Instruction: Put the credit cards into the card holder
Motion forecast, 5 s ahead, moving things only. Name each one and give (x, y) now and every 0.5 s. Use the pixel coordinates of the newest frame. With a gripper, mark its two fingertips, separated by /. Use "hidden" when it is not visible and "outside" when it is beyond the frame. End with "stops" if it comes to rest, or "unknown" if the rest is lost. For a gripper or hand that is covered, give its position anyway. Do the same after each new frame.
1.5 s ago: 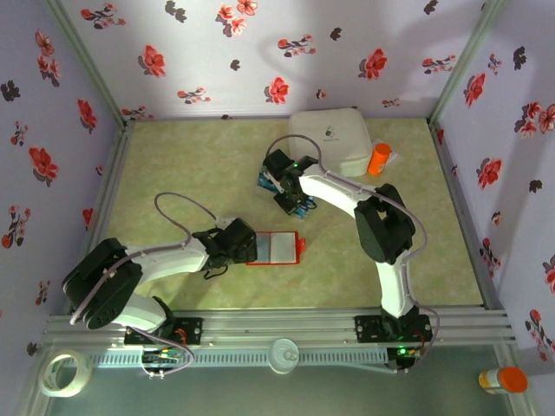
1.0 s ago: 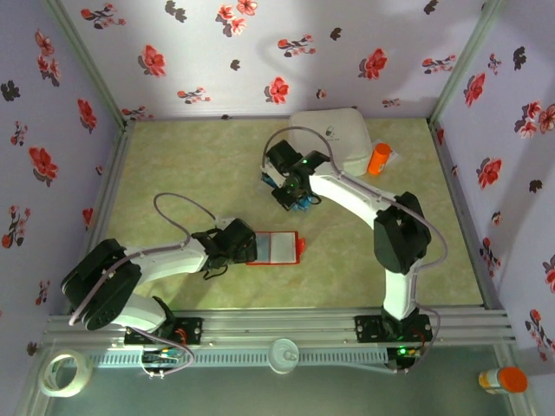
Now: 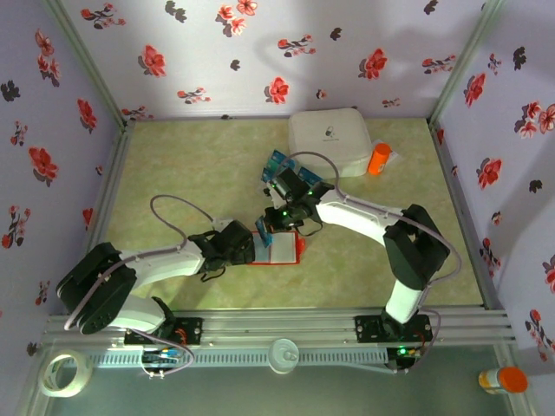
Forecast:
blue credit card: (264, 232) (264, 234) (264, 236) (266, 237) (273, 234) (280, 232) (277, 232) (278, 234) (277, 234) (277, 239) (277, 244)
robot's right gripper: (268, 228)/(268, 228) (269, 234)/(269, 234) (269, 235)/(269, 235) (269, 233)/(269, 232) (284, 232)/(284, 232) (286, 231)/(287, 231) (284, 233)/(284, 233) (285, 234)/(285, 234) (283, 234)/(283, 235) (284, 239)/(284, 239) (283, 244)/(284, 244)

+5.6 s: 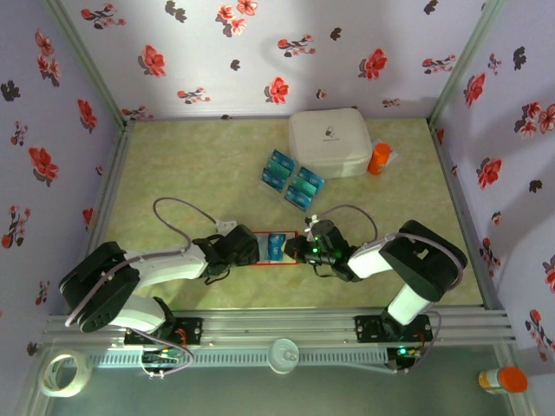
blue credit card: (276, 247) (276, 249) (272, 249) (270, 250) (271, 250) (266, 251) (261, 252) (259, 252) stops
robot's left gripper: (222, 253)/(251, 250) (221, 253)/(251, 250) (221, 253)/(251, 250) (221, 253)/(251, 250) (220, 254)/(249, 250) (219, 254)/(249, 250) (219, 254)/(249, 249) (210, 257)/(240, 251) stops
robot's right gripper: (284, 248)/(284, 248) (283, 249)/(283, 249) (278, 250)/(278, 250) (275, 249)/(283, 250) (279, 244)/(281, 245) (274, 247)/(275, 247) (264, 247)/(265, 247) (267, 245)/(268, 244) (266, 246)/(267, 246) (258, 249)/(258, 249) (264, 245)/(264, 245)

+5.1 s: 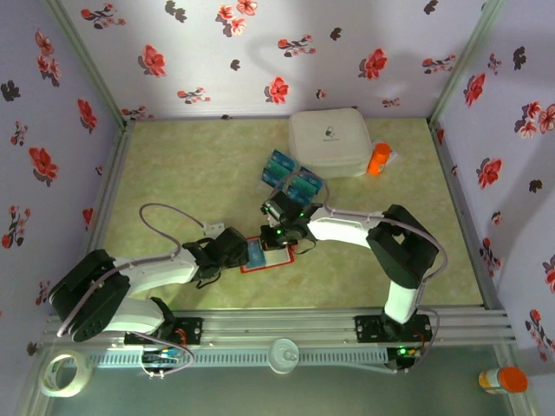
robot's left gripper: (210, 256)/(239, 251) (210, 256)/(239, 251) (210, 256)/(239, 251) (210, 256)/(240, 250) (211, 256)/(241, 250) (212, 256)/(242, 251) (212, 256)/(242, 251) (212, 256)/(242, 251) (212, 256)/(242, 251) (214, 253)/(244, 247) (230, 240)/(260, 234)
robot's right gripper: (264, 245)/(265, 245) (261, 249)/(261, 249) (261, 247)/(264, 246) (283, 233)/(296, 231) (298, 239)/(298, 239) (299, 239)/(306, 239) (287, 236)/(287, 236) (271, 248)/(271, 248) (268, 250)/(268, 250) (269, 245)/(269, 245) (286, 231)/(286, 231)

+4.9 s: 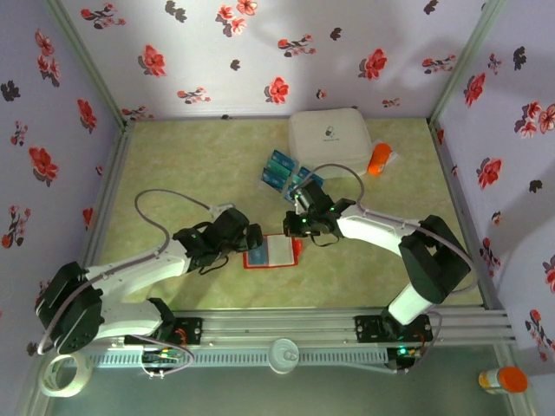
robot's left gripper: (225, 240)/(255, 233) (238, 248)/(268, 244) (241, 250)/(271, 247) (241, 253)/(271, 251) (241, 254)/(270, 251) (247, 253)/(275, 251) (247, 253)/(269, 251) (247, 253)/(269, 250) (247, 254)/(274, 252) (247, 253)/(270, 252) (247, 252)/(269, 252)
robot's right gripper: (285, 230)/(286, 230) (287, 238)/(287, 238) (285, 242)/(285, 242) (279, 242)/(279, 242) (278, 243)/(278, 243) (278, 242)/(278, 242) (277, 242)/(278, 242) (277, 242)/(278, 242) (276, 242)/(276, 242) (275, 241)/(276, 241) (273, 234)/(283, 235)

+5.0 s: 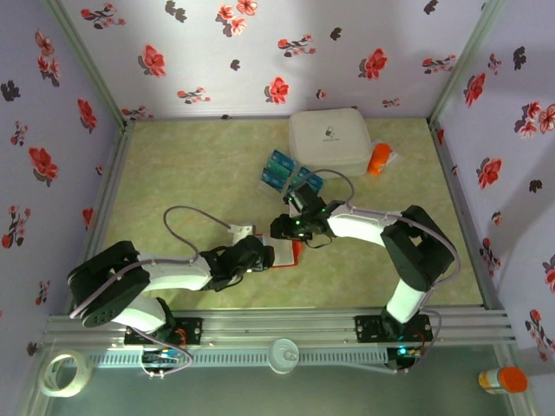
robot's left gripper: (247, 252)/(269, 252) (248, 252)/(269, 251) (247, 253)/(272, 252) (219, 250)/(245, 245) (208, 258)/(235, 251) (214, 259)/(241, 253) (217, 259)/(244, 253) (221, 256)/(249, 252) stops
robot's right gripper: (273, 234)/(283, 235) (270, 236)/(279, 238) (264, 236)/(272, 238) (249, 240)/(262, 243) (245, 242)/(258, 246) (248, 242)/(258, 245) (255, 241)/(256, 241) (256, 244)/(258, 244) (256, 244)/(258, 245) (260, 228)/(265, 229) (285, 186)/(296, 186)

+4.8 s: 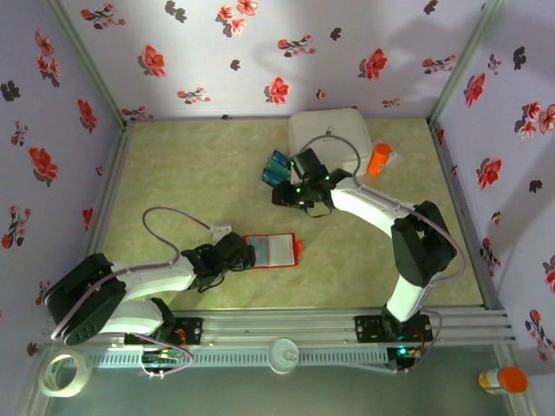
robot's right gripper: (275, 200)/(284, 202) (296, 186)/(305, 182) (300, 193)/(306, 189) (300, 194)/(304, 192) (299, 194)/(300, 194) (297, 194)/(298, 194) (296, 189)/(297, 189) (296, 194)/(297, 194) stops

